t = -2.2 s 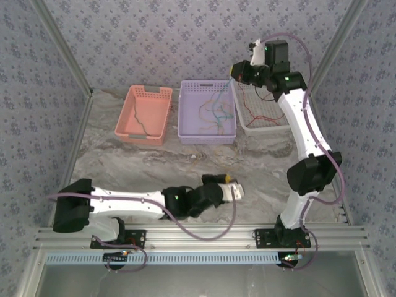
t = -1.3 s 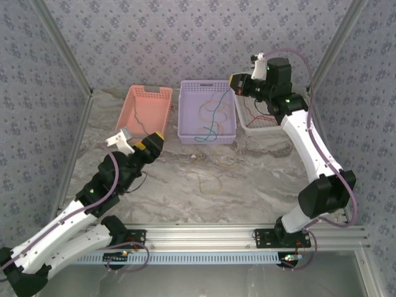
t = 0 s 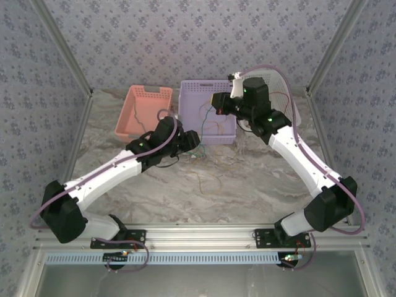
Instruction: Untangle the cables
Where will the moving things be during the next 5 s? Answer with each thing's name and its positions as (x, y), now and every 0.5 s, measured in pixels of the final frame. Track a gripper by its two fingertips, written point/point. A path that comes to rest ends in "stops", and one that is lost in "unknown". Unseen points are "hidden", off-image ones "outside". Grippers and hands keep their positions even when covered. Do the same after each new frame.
green cable: (202, 137) (201, 138) (201, 139) (215, 136) (232, 133) (231, 133) (217, 130) (206, 125) (180, 130) (171, 136) (167, 141)
robot's left gripper: (187, 142)/(196, 138) (190, 140)/(195, 138) (194, 139)/(194, 139) (212, 147)/(212, 147) (230, 162)/(230, 162) (213, 156)/(213, 156) (161, 147)/(161, 147) (142, 146)/(142, 146) (128, 108)/(146, 104) (149, 111)/(164, 113) (163, 121)/(176, 124)
robot's right gripper: (212, 97)/(213, 97) (212, 98)/(213, 98) (213, 99)/(214, 99) (231, 90)/(231, 90) (245, 87)/(245, 87) (269, 99)/(269, 99) (273, 102)/(273, 102) (260, 75)/(260, 76) (201, 62)/(201, 62) (180, 71)/(180, 71) (169, 81)/(169, 81)

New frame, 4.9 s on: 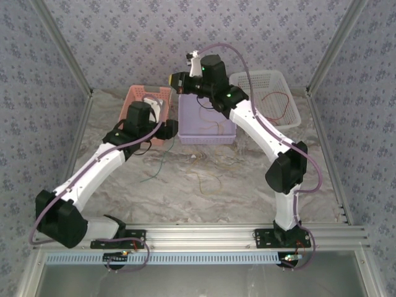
green cable: (168, 141) (164, 142) (160, 143) (147, 126) (140, 105) (144, 102) (148, 105) (149, 108) (150, 111) stops
robot's left gripper: (159, 121)/(175, 124) (169, 124)/(172, 125) (176, 129)/(176, 129) (148, 105)/(148, 105) (147, 85)/(147, 85) (149, 79)/(149, 79) (150, 90)/(150, 90) (152, 100)/(152, 100) (153, 103)/(153, 103) (152, 109)/(157, 99) (139, 97)/(145, 85)
robot's right gripper: (170, 79)/(171, 79) (170, 80)/(171, 80) (171, 79)/(175, 79) (203, 80)/(223, 81) (230, 100)/(249, 101) (227, 119)/(244, 119) (202, 128)/(218, 125) (199, 125)/(215, 122) stops

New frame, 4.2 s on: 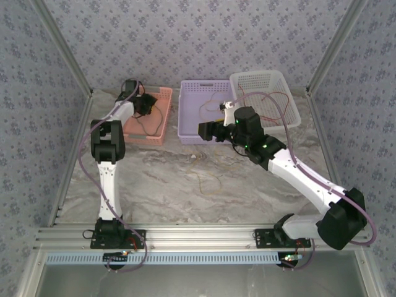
yellow cable: (209, 170) (209, 170) (209, 170) (209, 170) (209, 170) (209, 170) (209, 170) (209, 171) (203, 173) (197, 173) (195, 172)
robot's left gripper: (153, 107)/(156, 103) (150, 105)/(155, 95) (131, 96)/(138, 85) (163, 140)/(172, 137) (172, 161)/(184, 157) (192, 148)/(203, 147) (194, 154)/(198, 154) (188, 159)/(188, 159) (166, 157)/(166, 157) (159, 157)/(159, 157) (158, 157)/(158, 157)
robot's right gripper: (199, 125)/(216, 122) (200, 125)/(216, 122) (204, 126)/(220, 123) (230, 150)/(243, 151) (243, 165)/(255, 169) (243, 162)/(255, 167) (243, 160)/(255, 166) (238, 162)/(248, 166) (228, 156)/(237, 157) (220, 154)/(227, 152) (224, 156)/(224, 156)

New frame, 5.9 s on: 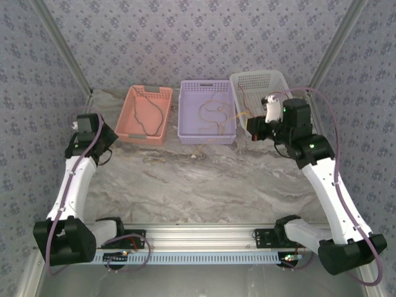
yellow cable: (178, 152) (173, 154) (167, 160) (170, 168) (198, 137) (211, 118) (225, 116) (224, 106) (213, 93) (209, 98) (207, 108)
robot's left gripper: (108, 136)/(108, 136) (83, 138)/(83, 138) (89, 111)/(89, 111) (103, 107)/(103, 107) (124, 150)/(124, 150) (117, 172)/(117, 172) (149, 159)/(149, 159) (190, 120)/(190, 120) (196, 93)/(196, 93) (203, 101)/(203, 101) (202, 116)/(203, 116)
robot's right gripper: (246, 123)/(247, 123) (239, 126)/(239, 126) (226, 182)/(226, 182) (208, 181)/(209, 181) (269, 53)/(270, 53) (309, 16)/(309, 17) outside outside (244, 4)/(245, 4) (221, 29)/(221, 29) (202, 59)/(202, 60)

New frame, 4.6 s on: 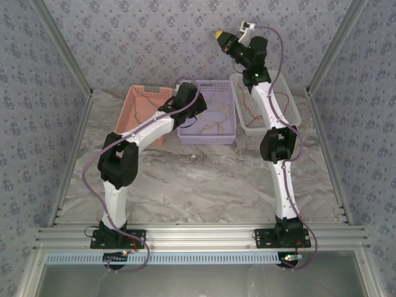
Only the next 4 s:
yellow cable: (209, 100) (207, 110) (206, 113) stops
robot's left gripper: (203, 103)/(203, 103) (200, 118)/(204, 116) (188, 111)/(198, 106) (170, 109)/(181, 104) (149, 124)/(162, 117) (119, 139)/(137, 126) (110, 165)/(131, 155) (105, 152)/(127, 148) (107, 148)/(128, 143)
robot's right gripper: (217, 33)/(217, 33) (201, 63)/(201, 63) (203, 79)/(203, 80) (198, 89)/(199, 89) (196, 97)/(205, 100) (227, 97)/(249, 98) (274, 150)/(298, 154) (273, 151)/(294, 156) (264, 144)/(284, 146)

